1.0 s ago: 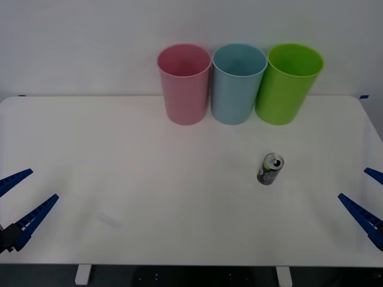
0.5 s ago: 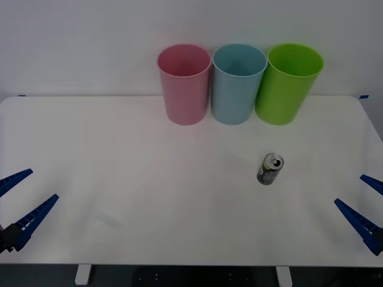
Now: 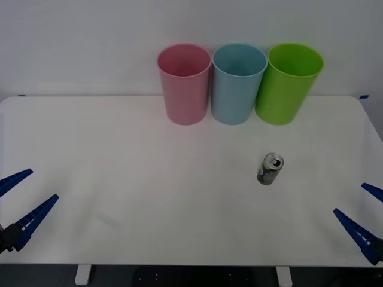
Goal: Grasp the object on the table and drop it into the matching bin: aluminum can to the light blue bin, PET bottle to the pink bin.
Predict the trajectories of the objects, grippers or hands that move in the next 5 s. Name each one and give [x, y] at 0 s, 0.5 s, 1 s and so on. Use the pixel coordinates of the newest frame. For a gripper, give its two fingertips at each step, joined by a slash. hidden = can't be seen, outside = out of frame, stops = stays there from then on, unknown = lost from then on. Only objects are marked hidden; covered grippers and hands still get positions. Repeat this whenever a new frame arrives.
black aluminum soda can: [271, 169] [271, 169] [271, 169] [271, 169] [271, 169] [271, 169] [271, 169] [271, 169] [272, 169] [280, 168] [294, 159]
robot's right gripper: [339, 209]/[364, 186] [327, 220]/[356, 196] [303, 216]/[332, 197] [287, 207]/[316, 190] [269, 194]/[298, 179] [256, 183]/[285, 170] [249, 173]/[277, 160] [249, 171]/[276, 159] [261, 166]/[268, 163] [271, 162]/[273, 162] [289, 156]/[291, 156]

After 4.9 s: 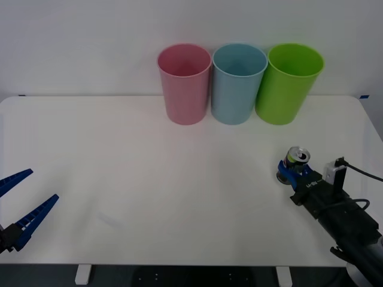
black aluminum soda can: [293, 166] [296, 139] [291, 111] [275, 82] [265, 58] [258, 43] [248, 36] [244, 33] hidden hidden hidden
robot's right gripper: [284, 159]/[285, 159] [295, 138]/[297, 138] [278, 102]/[280, 102] [260, 76]/[262, 75] [254, 51]/[256, 51] [248, 37]/[250, 36] [239, 31]/[241, 31] [237, 28]/[239, 28] [230, 29]/[244, 28] [222, 32]/[253, 28] [232, 42]/[262, 35]

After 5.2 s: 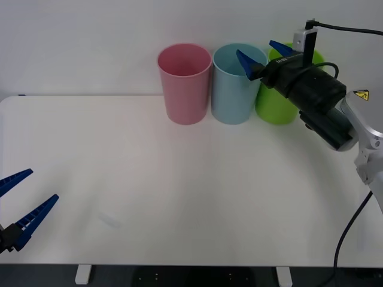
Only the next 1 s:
robot's right gripper: [239, 51]/[269, 43] [261, 89]/[288, 75] [286, 139]/[311, 116]

